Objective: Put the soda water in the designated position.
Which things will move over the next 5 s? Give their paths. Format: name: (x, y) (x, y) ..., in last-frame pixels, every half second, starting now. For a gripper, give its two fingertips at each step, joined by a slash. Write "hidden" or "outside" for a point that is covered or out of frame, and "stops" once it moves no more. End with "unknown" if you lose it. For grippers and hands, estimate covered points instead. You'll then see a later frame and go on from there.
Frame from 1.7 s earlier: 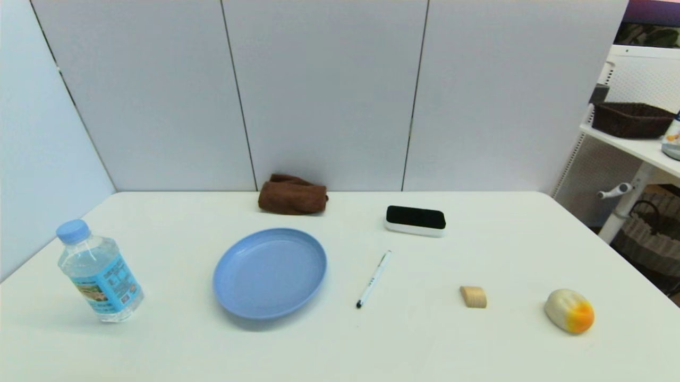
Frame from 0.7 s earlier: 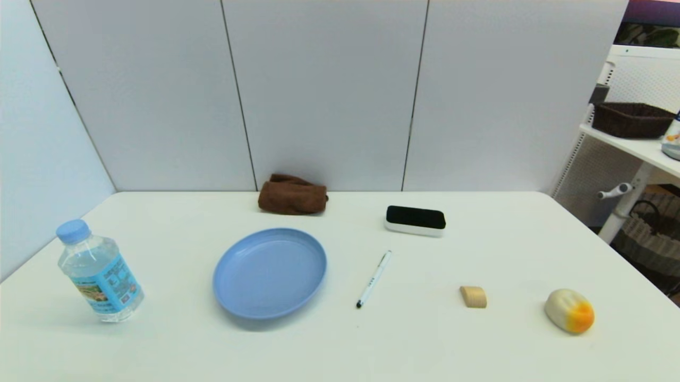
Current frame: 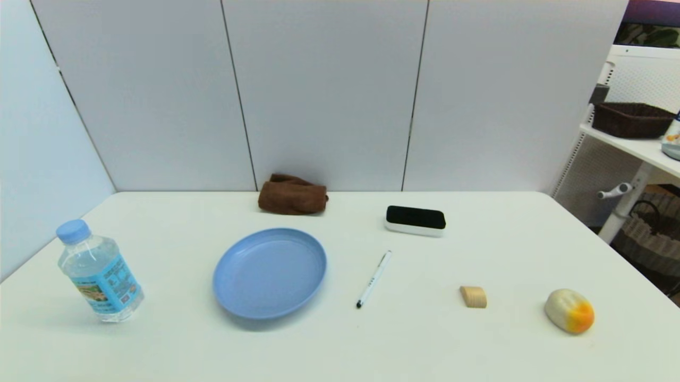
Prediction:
robot's left gripper: outside outside/(19, 343) outside/(37, 231) (17, 203)/(90, 194) (50, 228)/(116, 218) (68, 266)/(129, 254) (95, 259)/(149, 250) (98, 261)/(151, 252) (89, 256)/(144, 246) (91, 252)/(145, 242) (98, 252)/(139, 244)

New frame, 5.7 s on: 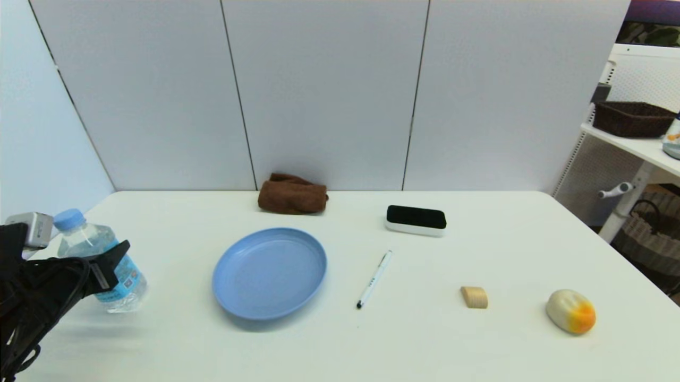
clear water bottle with blue cap and label: (103, 263) (112, 205) (184, 179) (225, 175) (259, 175) (271, 184) (278, 185) (281, 187) stops
robot's left gripper: (106, 248)/(132, 244) (111, 189)/(137, 186) (190, 163)/(206, 166) (248, 161)/(259, 167) (270, 160)/(282, 166) (282, 168)/(293, 174) (288, 167)/(299, 174) (292, 168)/(303, 176) (294, 173)/(305, 181) (293, 174)/(306, 183) (290, 171)/(310, 185)

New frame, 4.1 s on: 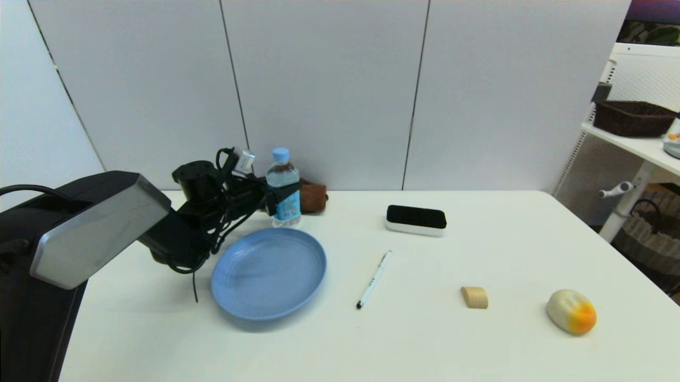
robot's left gripper: (294, 173)/(305, 181) (292, 173)/(308, 185) (289, 165)/(309, 179) (250, 103)/(282, 108) (92, 83)/(150, 79) outside/(75, 290) outside outside stops

